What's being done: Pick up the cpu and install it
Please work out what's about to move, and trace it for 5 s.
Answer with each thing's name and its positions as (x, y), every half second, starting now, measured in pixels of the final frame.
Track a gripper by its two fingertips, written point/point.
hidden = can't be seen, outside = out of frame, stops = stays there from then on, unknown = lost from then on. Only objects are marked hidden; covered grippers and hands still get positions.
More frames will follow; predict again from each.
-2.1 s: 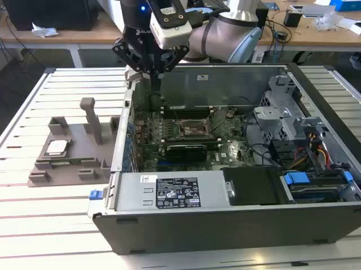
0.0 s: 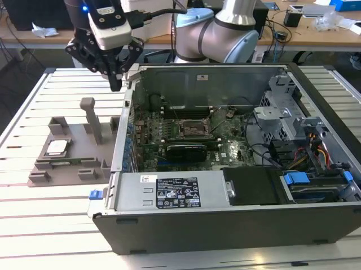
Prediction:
black two-finger gripper: (114, 91)/(118, 91) (101, 91)/(105, 91) (88, 92)/(92, 92) (79, 92)/(83, 92) (71, 92)/(74, 92) (63, 92)/(66, 92) (55, 92)/(59, 92) (47, 92)/(51, 92) (39, 92)/(43, 92) (30, 93)/(34, 93) (22, 93)/(26, 93)

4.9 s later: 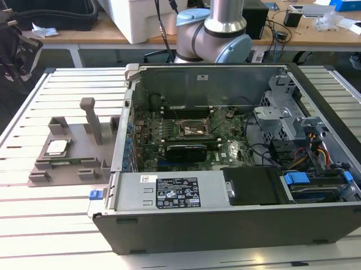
black two-finger gripper: (23, 93)/(27, 93) (16, 93)/(20, 93) (10, 93)/(13, 93) (3, 93)/(7, 93) outside outside outside outside outside outside (0, 95)/(21, 94)

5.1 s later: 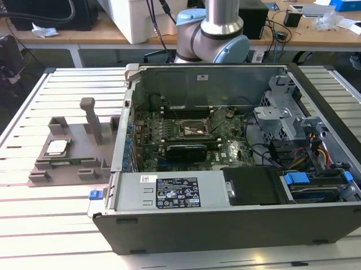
black two-finger gripper: (0, 95)/(21, 94) (3, 98)/(26, 97) (5, 101)/(31, 99) (8, 104)/(36, 102) (11, 107)/(41, 105) (18, 111)/(47, 110) (22, 114)/(51, 113) (24, 116)/(52, 115) (25, 119)/(54, 118) (27, 122)/(55, 120) (29, 125)/(57, 123)

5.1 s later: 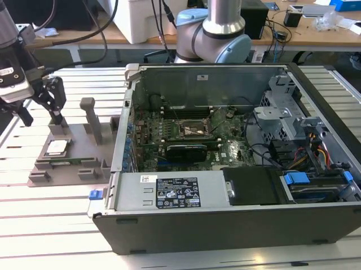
black two-finger gripper: (29, 125)/(57, 124) (31, 128)/(59, 127) (33, 131)/(60, 130) (35, 134)/(61, 133) (36, 136)/(63, 135) (38, 138)/(64, 137) (39, 140)/(65, 139) (41, 143)/(66, 141) (43, 146)/(68, 145) stops

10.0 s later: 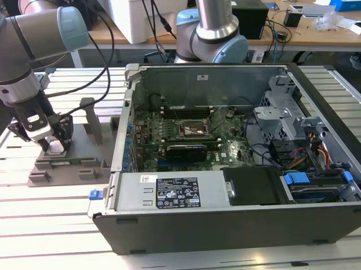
silver square CPU: (56, 147) (54, 143) (51, 139) (49, 136) (46, 132) (44, 129) (42, 126) (40, 123) (38, 119) (36, 115) (34, 113)
black two-finger gripper: (46, 151)/(65, 150) (44, 147)/(64, 146) (42, 143)/(62, 141) (39, 139)/(59, 137) (37, 136)/(57, 134) (35, 132)/(55, 131) (32, 129)/(54, 127) (30, 126)/(52, 124) (28, 122)/(50, 120) (25, 119)/(48, 117) (23, 116)/(46, 115)

